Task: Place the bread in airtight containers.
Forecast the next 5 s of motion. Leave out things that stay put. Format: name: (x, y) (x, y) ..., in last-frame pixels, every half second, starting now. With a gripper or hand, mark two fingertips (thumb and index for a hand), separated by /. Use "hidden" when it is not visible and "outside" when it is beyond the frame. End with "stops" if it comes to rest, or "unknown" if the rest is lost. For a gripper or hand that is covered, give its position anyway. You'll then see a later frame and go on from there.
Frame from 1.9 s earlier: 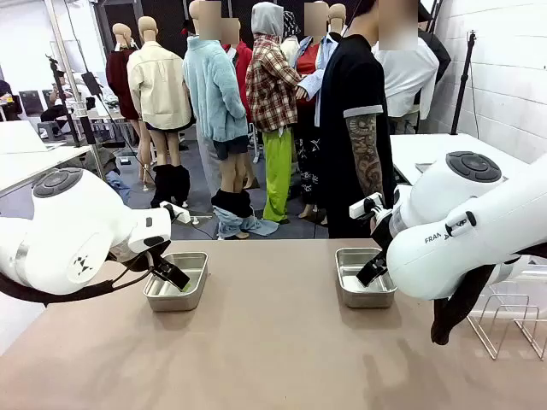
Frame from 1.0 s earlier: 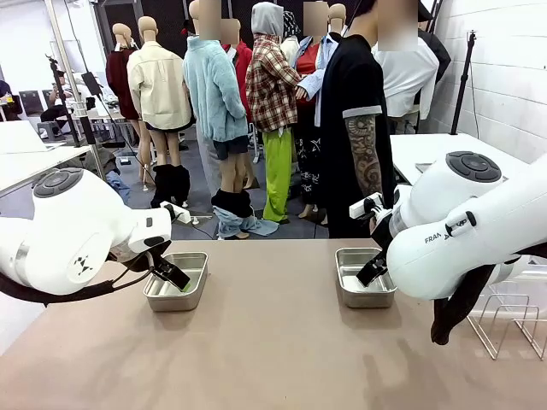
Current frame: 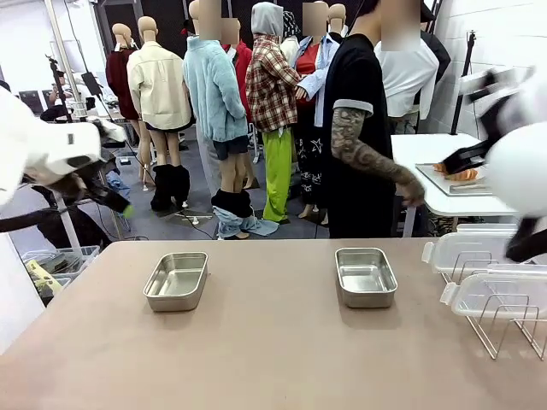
metal baking tray: (471, 179) (471, 179) (468, 176) (430, 161) (357, 171) (299, 182) (277, 191) (272, 197) (270, 201) stops
croissant: (461, 174) (461, 174) (459, 173) (432, 154) (355, 164) (301, 176) (282, 186) (277, 192) (276, 196) stops
croissant: (450, 167) hidden hidden (434, 147) (376, 159) (331, 174) (314, 184) (310, 190) (308, 194) stops
metal tongs: (481, 186) (481, 186) (477, 181) (432, 167) (329, 173) (260, 181) (239, 189) (233, 196) (231, 199) stops
hand on the left: (423, 196)/(418, 206) (493, 184)/(489, 194) (485, 179)/(483, 190) (423, 166)/(420, 178) (313, 168)/(305, 181) (242, 174)/(232, 186) (221, 180)/(211, 192) (216, 186)/(206, 198) (214, 188)/(205, 201) stops
hand on the right: outside outside (450, 146)/(444, 155) (446, 130)/(444, 141) (400, 142)/(402, 157) (362, 165)/(369, 177) (346, 180)/(355, 189) (341, 185)/(349, 196) (340, 188)/(347, 199) (342, 190)/(348, 202) (345, 193)/(349, 204)
robot's left gripper: (132, 214)/(102, 197) (75, 217)/(41, 204) (76, 216)/(43, 204) (76, 216)/(43, 203) (76, 216)/(43, 203) (76, 216)/(43, 203) (76, 216)/(43, 203) (76, 216)/(43, 203) (76, 216)/(43, 203) (76, 216)/(43, 203) (103, 206)/(68, 194)
robot's right gripper: (488, 162)/(444, 175) outside outside outside outside outside outside outside outside outside outside/(532, 153)

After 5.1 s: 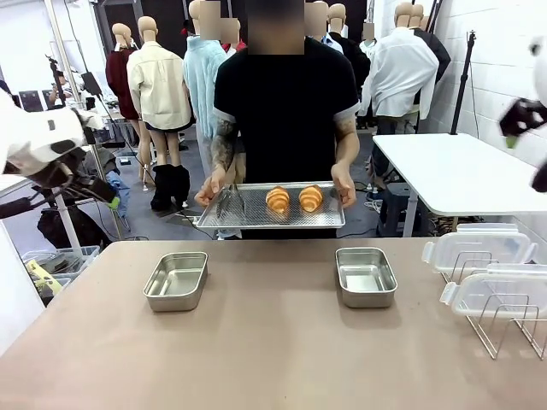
hand on the left: (215, 190)/(206, 203) (216, 187)/(206, 200) (217, 185)/(208, 198) (223, 184)/(212, 196) (241, 184)/(222, 191) (249, 186)/(226, 190) (248, 187)/(227, 190) stops
hand on the right: (345, 193)/(350, 204) (342, 190)/(346, 201) (337, 190)/(342, 200) (333, 190)/(341, 199) (334, 192)/(341, 201) (335, 193)/(342, 202) (336, 194)/(343, 202) (337, 194)/(344, 202) (338, 195)/(345, 202) (336, 194)/(343, 202) (332, 194)/(340, 202)
robot's left gripper: (115, 205)/(80, 193) (137, 226)/(103, 216) (141, 243)/(109, 238) (145, 252)/(114, 246) (157, 268)/(129, 263) (161, 278)/(133, 274) (170, 288)/(143, 284) (166, 288)/(148, 286) (164, 288)/(159, 287) stops
robot's right gripper: outside/(507, 144) (465, 178)/(418, 189) (437, 208)/(395, 214) (431, 215)/(390, 220) (408, 245)/(372, 248) (407, 262)/(373, 265) (403, 270)/(370, 273) (396, 272)/(372, 274) (387, 273)/(380, 274) (388, 269)/(387, 269) (388, 269)/(386, 269)

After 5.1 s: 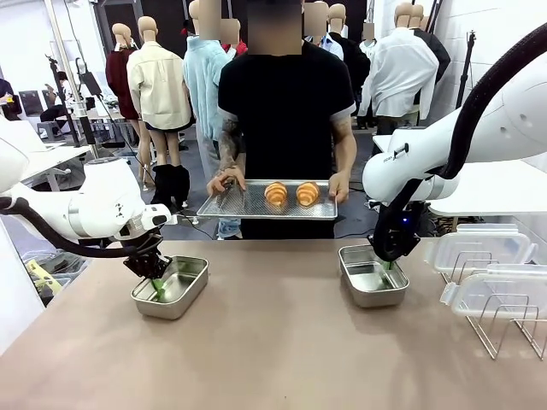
steel container: (170, 287) (173, 270) (176, 253) (178, 241) (179, 246) stops
steel container: (373, 276) (362, 260) (350, 244) (340, 232) stops
metal baking tray: (268, 200) (268, 200) (268, 201) (267, 202) (267, 202) (265, 202) (258, 207) (260, 210) (264, 206) (267, 203) (268, 202)
croissant: (275, 194) (275, 195) (274, 196) (273, 196) (273, 196) (272, 197) (264, 201) (258, 198) (227, 190) (197, 222) (189, 238)
croissant: (307, 194) (306, 195) (306, 195) (305, 196) (305, 196) (304, 197) (298, 201) (300, 203) (304, 200) (304, 197) (304, 195)
metal tongs: (231, 196) (230, 196) (229, 197) (228, 197) (228, 197) (226, 191) (258, 181) (254, 181) (227, 173) (200, 198) (193, 207)
hand on the left: (244, 188)/(223, 190) (243, 189)/(222, 192) (242, 190)/(221, 193) (241, 190)/(220, 194) (240, 190)/(220, 194) (237, 184)/(218, 187) (259, 167)/(244, 174) (256, 168)/(243, 174) (234, 160)/(218, 165) (215, 181)/(195, 184) (209, 188)/(187, 192)
robot's left gripper: (160, 289)/(159, 288) (163, 288)/(163, 288) (169, 267)/(168, 267) (165, 247)/(164, 247) (166, 252)/(165, 252) stops
robot's right gripper: (388, 269)/(386, 269) (387, 269)/(385, 269) (365, 247)/(363, 247) (363, 232)/(361, 232) stops

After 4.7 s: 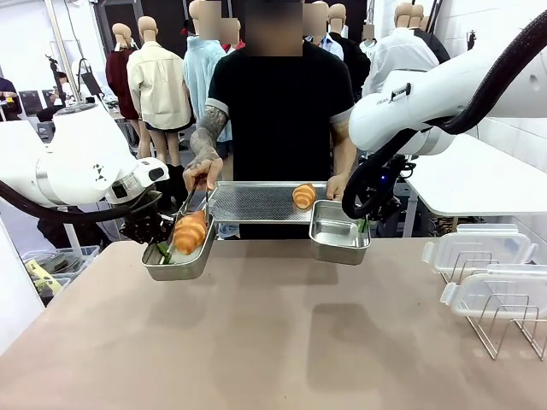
steel container: (179, 246) (179, 246) (179, 246) (179, 246) (179, 246) (179, 246) (179, 246) (179, 247) (166, 271) (162, 285) (162, 291)
metal baking tray: (268, 202) (268, 202) (268, 200) (263, 199) (258, 198) (257, 197) (261, 195) stops
croissant: (190, 232) (189, 243) (187, 248) (187, 248) (187, 248) (187, 248) (187, 248) (187, 249) (174, 272) (170, 286) (169, 291)
metal tongs: (194, 205) (192, 208) (190, 164) (192, 170) (194, 176) (198, 179) (218, 181) (232, 182) stops
hand on the left: (211, 187)/(190, 190) (208, 189)/(185, 194) (209, 149)/(190, 155) (210, 161)/(192, 165) (211, 173)/(195, 176) (213, 173)/(199, 179) (223, 175)/(210, 183) (235, 178)/(219, 185) stops
robot's left gripper: (166, 252)/(165, 252) (166, 252)/(165, 252) (166, 252)/(165, 252) (166, 252)/(165, 252) (166, 252)/(165, 252) (166, 252)/(165, 252) (166, 252)/(165, 252) (166, 253)/(165, 253) (152, 275)/(152, 275) (145, 293)/(145, 293) (148, 295)/(147, 295)

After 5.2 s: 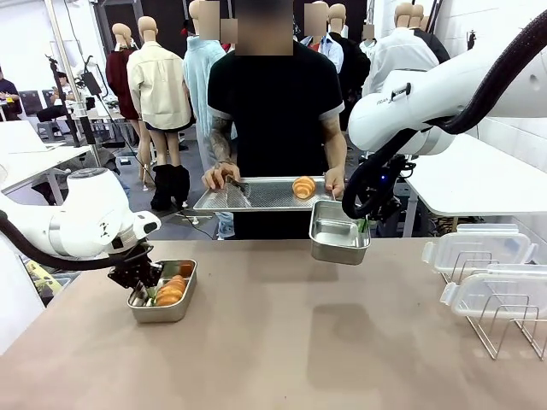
metal baking tray: (265, 194) (266, 195) (265, 195) (266, 195) (267, 195) (265, 198) (257, 203) (261, 207) (266, 200) (270, 199) (271, 200)
croissant: (303, 187) (305, 189) (304, 189) (305, 189) (306, 189) (304, 191) (298, 196) (303, 196) (262, 178) (325, 209) (335, 225)
metal tongs: (235, 184) (236, 185) (235, 185) (237, 185) (238, 185) (252, 182) (285, 173) (289, 178) (250, 163) (305, 187) (312, 189)
hand on the left: (238, 179)/(222, 187) (239, 181)/(223, 188) (238, 181)/(221, 188) (240, 181)/(223, 188) (241, 181)/(224, 188) (252, 175)/(236, 183) (278, 158)/(265, 169) (279, 160)/(268, 172) (245, 148)/(232, 159) (291, 167)/(278, 180) (304, 167)/(286, 178)
robot's left gripper: (152, 297)/(146, 297) (160, 289)/(137, 290) (155, 275)/(120, 276) (108, 255)/(71, 255) (76, 260)/(40, 263) stops

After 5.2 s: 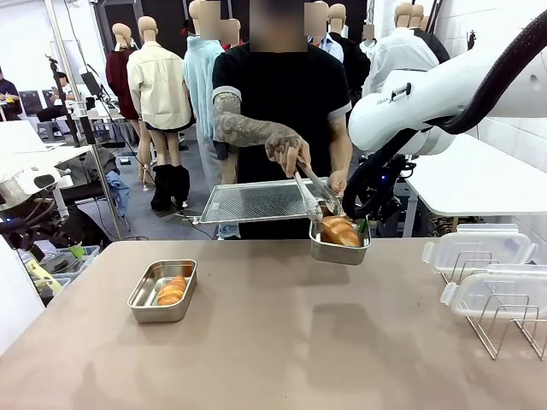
steel container: (339, 232) (339, 232) (339, 232) (339, 232) (339, 232) (339, 235) (340, 250) (341, 264) (340, 272) (340, 275) (339, 277)
metal baking tray: (271, 201) (268, 200) (265, 199) (260, 198) (254, 198) (252, 197) (256, 197) stops
croissant: (339, 231) (342, 231) (345, 231) (347, 231) (347, 231) (347, 234) (347, 248) (346, 263) (343, 272) (339, 278) (337, 281)
metal tongs: (315, 190) (280, 186) (245, 183) (215, 184) (207, 187) (218, 185) (224, 186) (229, 187) stops
hand on the left: (309, 167)/(290, 177) (277, 170)/(260, 182) (245, 174)/(230, 187) (223, 178)/(208, 189) (217, 179)/(201, 190) (216, 180)/(203, 191) (217, 181)/(205, 189) (218, 182)/(206, 186) (218, 183)/(206, 187) stops
hand on the right: (334, 189)/(341, 197) (332, 188)/(339, 196) (329, 187)/(336, 195) (324, 188)/(331, 195) (318, 189)/(325, 197) (317, 188)/(325, 197) (321, 189)/(328, 197) (325, 189)/(332, 198) stops
robot's right gripper: (362, 232)/(360, 232) (362, 232)/(360, 232) (362, 232)/(360, 232) (362, 232)/(360, 232) (362, 232)/(360, 232) (362, 232)/(360, 232) (364, 245)/(362, 245) (361, 261)/(359, 261) (359, 273)/(358, 273) (358, 273)/(354, 273) (367, 272)/(345, 272)

